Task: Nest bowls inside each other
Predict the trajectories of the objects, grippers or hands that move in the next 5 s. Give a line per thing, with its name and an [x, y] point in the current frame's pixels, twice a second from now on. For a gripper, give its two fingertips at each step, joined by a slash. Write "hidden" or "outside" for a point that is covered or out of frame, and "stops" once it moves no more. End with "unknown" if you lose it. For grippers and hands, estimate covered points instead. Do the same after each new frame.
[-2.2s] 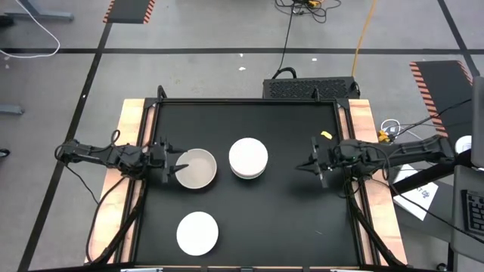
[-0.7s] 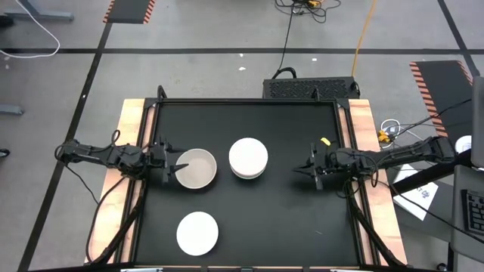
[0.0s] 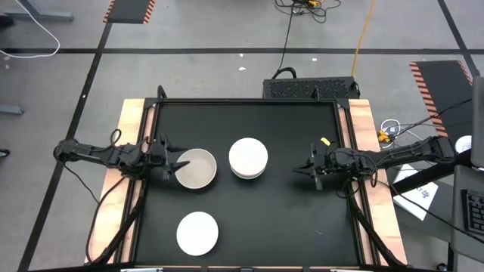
beige bowl: [196, 168] [196, 168] [196, 168] [196, 168] [196, 168] [196, 168] [201, 165] [209, 158] [205, 152] [203, 149] [204, 148]
left gripper: [190, 162]/[188, 149] [198, 171]/[197, 154] [207, 180]/[205, 164] [202, 185]/[202, 170] [201, 186]/[200, 172] [198, 186]/[197, 173] [196, 181]/[196, 173] [197, 174]/[198, 171] [199, 169]/[199, 166] [203, 165]/[202, 163] [203, 165]/[202, 163]

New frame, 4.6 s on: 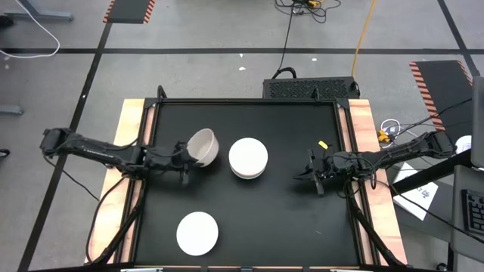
beige bowl: [203, 148] [205, 148] [206, 147] [214, 147] [229, 144] [245, 142] [249, 150] [245, 151] [240, 152] stops
left gripper: [203, 165]/[203, 162] [203, 165]/[202, 163] [202, 166]/[202, 164] [209, 166]/[209, 164] [226, 164]/[226, 163] [244, 162]/[243, 159] [241, 167]/[241, 164] [234, 170]/[234, 166] [226, 172]/[227, 168] [227, 175]/[228, 166] [228, 177]/[230, 164]

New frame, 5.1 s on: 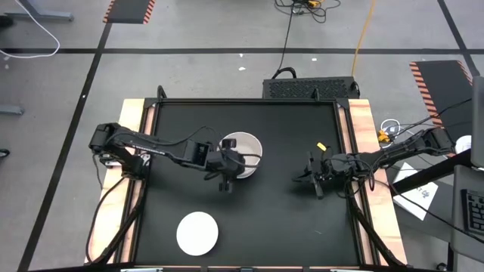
left gripper: [228, 178]/[230, 163] [218, 172]/[218, 159] [207, 167]/[206, 155] [197, 162]/[195, 153] [195, 161]/[195, 159] stops
right gripper: [292, 181]/[292, 179] [291, 181]/[291, 179] [291, 181]/[291, 180] [290, 181]/[290, 180] [290, 181]/[290, 180] [290, 179]/[290, 178] [289, 179]/[289, 178] [287, 179]/[287, 178] [287, 181]/[287, 179] [289, 188]/[287, 184] [288, 198]/[282, 187]

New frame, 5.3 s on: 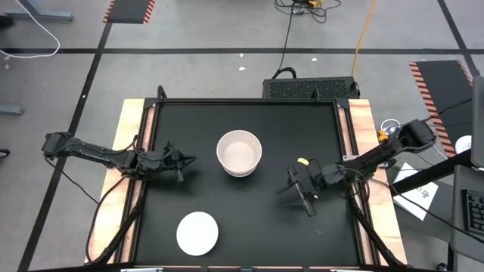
left gripper: [197, 159]/[197, 157] [197, 159]/[197, 157] [197, 159]/[197, 157] [197, 159]/[197, 158] [198, 163]/[198, 161] [193, 178]/[194, 176] [181, 202]/[182, 201] [186, 213]/[189, 209] [193, 222]/[198, 212] [190, 222]/[196, 207] [192, 221]/[196, 207]
right gripper: [284, 206]/[277, 193] [282, 204]/[274, 190] [282, 200]/[275, 187] [287, 192]/[283, 179] [290, 187]/[287, 174] stops

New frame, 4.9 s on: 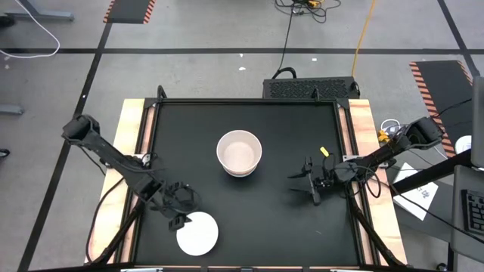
white bowl: [197, 233] [197, 233] [194, 230] [199, 233] [203, 226] [200, 211] [197, 200] [199, 189] [205, 171] [221, 154] [237, 141]
left gripper: [191, 221]/[196, 207] [193, 221]/[197, 208] [191, 214]/[193, 208] [199, 214]/[200, 210] [206, 207]/[207, 204] [200, 193]/[201, 191] [194, 182]/[195, 180] [193, 171]/[194, 168] [200, 153]/[201, 150] [221, 137]/[222, 134] [241, 126]/[241, 123]

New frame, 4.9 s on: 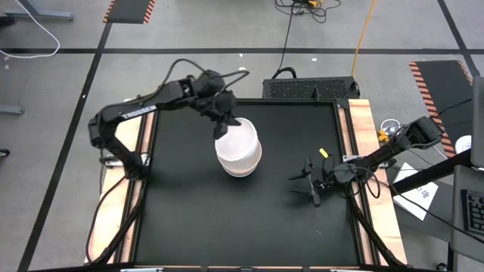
white bowl: [236, 141] [239, 145] [238, 150] [239, 152] stops
left gripper: [240, 125]/[241, 122] [241, 130]/[241, 126] [239, 135]/[239, 130] [238, 139]/[238, 134] [239, 142]/[239, 137] [239, 143]/[239, 135] [241, 142]/[239, 131] [238, 135]/[238, 123] [218, 137]/[218, 123] [208, 148]/[208, 135] [201, 161]/[201, 149]

